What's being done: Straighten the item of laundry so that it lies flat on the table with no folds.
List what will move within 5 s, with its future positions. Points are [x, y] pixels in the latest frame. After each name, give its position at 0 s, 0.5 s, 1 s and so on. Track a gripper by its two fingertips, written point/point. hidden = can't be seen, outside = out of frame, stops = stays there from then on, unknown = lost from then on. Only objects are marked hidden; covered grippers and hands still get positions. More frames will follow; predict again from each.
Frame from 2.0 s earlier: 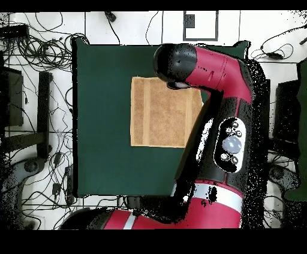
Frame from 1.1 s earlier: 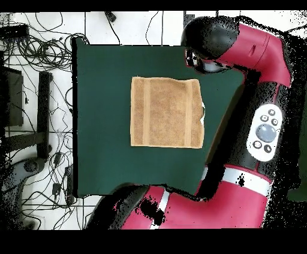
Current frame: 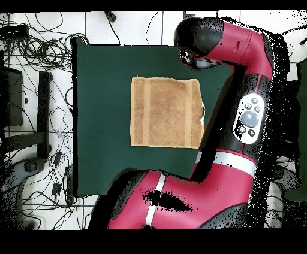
gripper: [193, 59]/[205, 57] [193, 59]/[204, 57] [191, 62]/[202, 60] [189, 66]/[199, 65] [187, 67]/[197, 65] [179, 63]/[189, 62] [176, 61]/[186, 60] [178, 55]/[189, 54] [181, 52]/[192, 51] [180, 54]/[191, 53] [180, 56]/[191, 55]

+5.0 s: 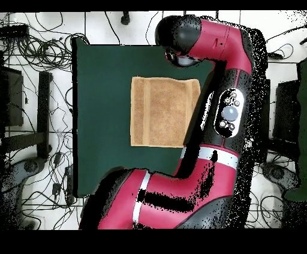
gripper: [180, 56]/[191, 55] [181, 56]/[192, 55] [180, 60]/[191, 59] [180, 66]/[190, 65] [178, 73]/[187, 72] [177, 67]/[186, 66] [178, 67]/[187, 66] [180, 65]/[190, 64] [185, 58]/[196, 57] [190, 59]/[201, 58] [192, 64]/[204, 63]

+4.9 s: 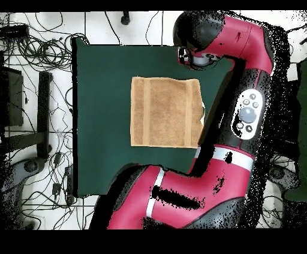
gripper: [191, 63]/[202, 62] [193, 65]/[204, 64] [193, 66]/[204, 66] [191, 70]/[202, 70] [188, 72]/[199, 72] [187, 71]/[199, 71] [187, 72]/[198, 72] [186, 74]/[197, 74] [185, 77]/[195, 77] [185, 75]/[196, 75] [184, 73]/[194, 73]

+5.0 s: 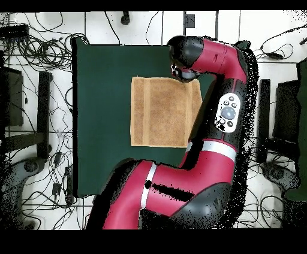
gripper: [183, 74]/[193, 73] [181, 78]/[191, 77] [181, 77]/[190, 76] [181, 74]/[190, 73] [185, 63]/[195, 62] [188, 57]/[199, 56] [188, 59]/[200, 59] [186, 66]/[198, 65] [185, 70]/[196, 70] stops

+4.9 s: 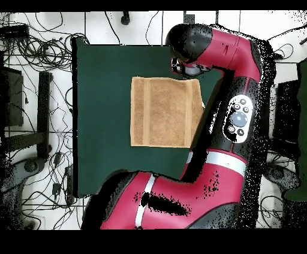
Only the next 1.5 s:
gripper: [184, 71]/[195, 71] [184, 72]/[195, 72] [182, 76]/[192, 75] [181, 77]/[191, 77]

